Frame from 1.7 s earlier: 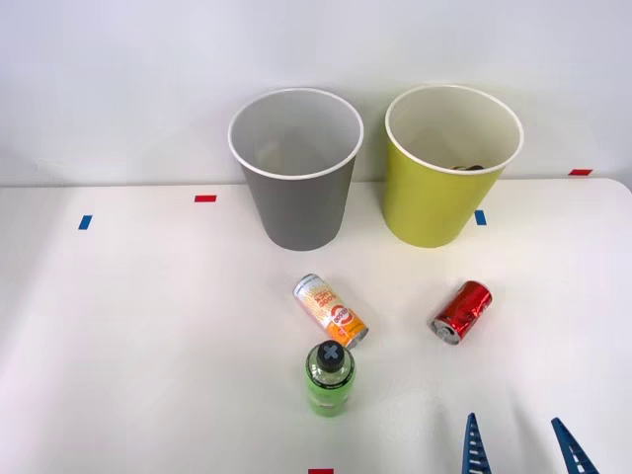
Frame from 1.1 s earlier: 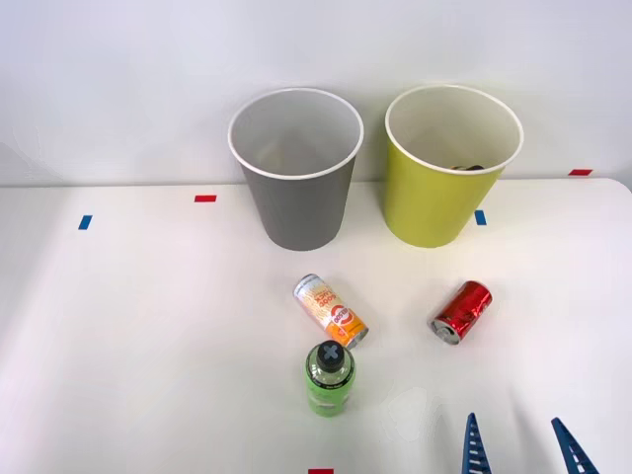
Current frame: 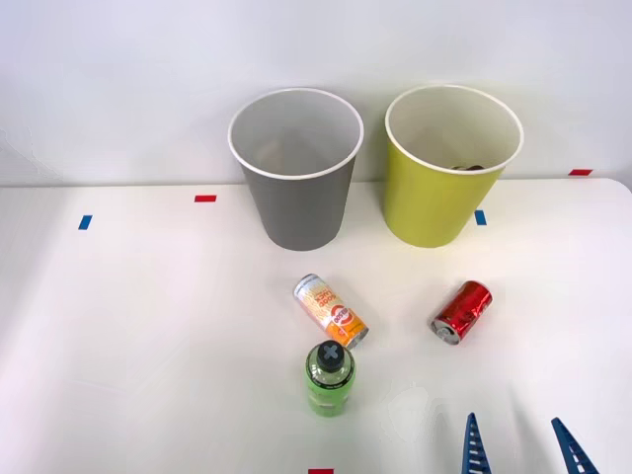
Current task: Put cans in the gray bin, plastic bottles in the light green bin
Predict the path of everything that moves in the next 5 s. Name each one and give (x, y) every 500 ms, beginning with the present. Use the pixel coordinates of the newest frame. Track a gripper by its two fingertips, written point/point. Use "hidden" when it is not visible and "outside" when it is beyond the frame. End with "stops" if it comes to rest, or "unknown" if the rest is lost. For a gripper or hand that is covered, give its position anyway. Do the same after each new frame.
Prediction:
robot's right gripper: (476, 419)/(553, 424) (476, 419)/(553, 424) (469, 425)/(543, 429) (482, 392)/(557, 394) (484, 368)/(558, 371) (482, 350)/(551, 369) (488, 314)/(555, 351) (471, 309)/(533, 346) (462, 303)/(524, 342) (450, 282)/(503, 324) (454, 276)/(504, 318)

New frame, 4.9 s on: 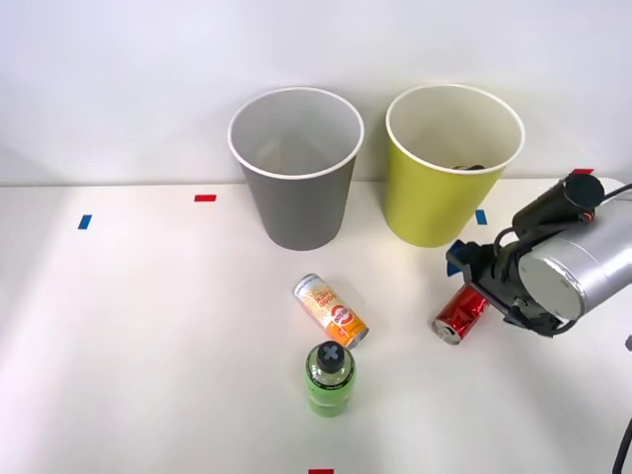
red soda can: (461, 312) (461, 312) (461, 312) (465, 314) (470, 317) (472, 313) (461, 281) (451, 249) (431, 212) (384, 159) (337, 106)
robot's right gripper: (453, 275)/(504, 317) (448, 281)/(498, 323) (452, 284)/(502, 324) (454, 287)/(506, 326) (466, 299)/(490, 314) (471, 302)/(487, 311) (470, 294)/(471, 295) (459, 241)/(460, 242) (432, 186)/(433, 186) (394, 117)/(395, 117) (326, 56)/(327, 56)

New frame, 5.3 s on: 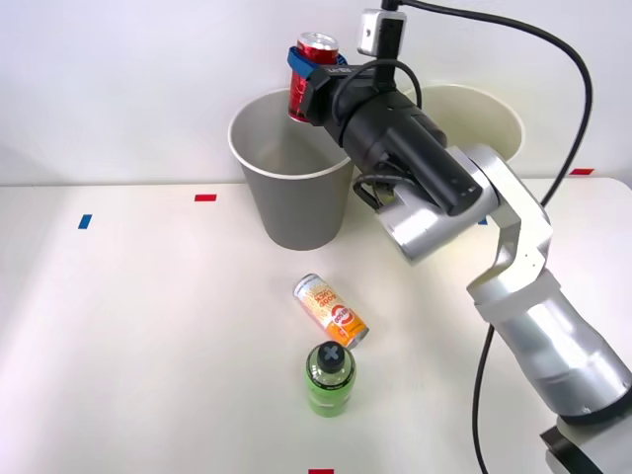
red soda can: (312, 78) (293, 73) hidden hidden hidden hidden hidden hidden hidden hidden hidden
robot's right gripper: (306, 48)/(307, 48) (284, 46)/(291, 46) (252, 45)/(315, 45) (253, 37)/(319, 36) (324, 22)/(389, 37) (435, 75)/(485, 100) (517, 200)/(567, 223) (563, 251)/(615, 284) (563, 304)/(625, 337) (531, 351)/(608, 364) (490, 382)/(571, 375)

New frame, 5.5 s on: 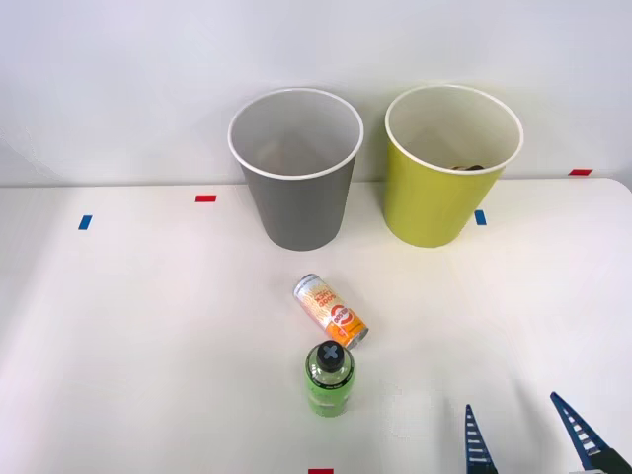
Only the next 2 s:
robot's right gripper: (472, 410)/(550, 399) (454, 424)/(535, 411) (463, 429)/(545, 418) stops

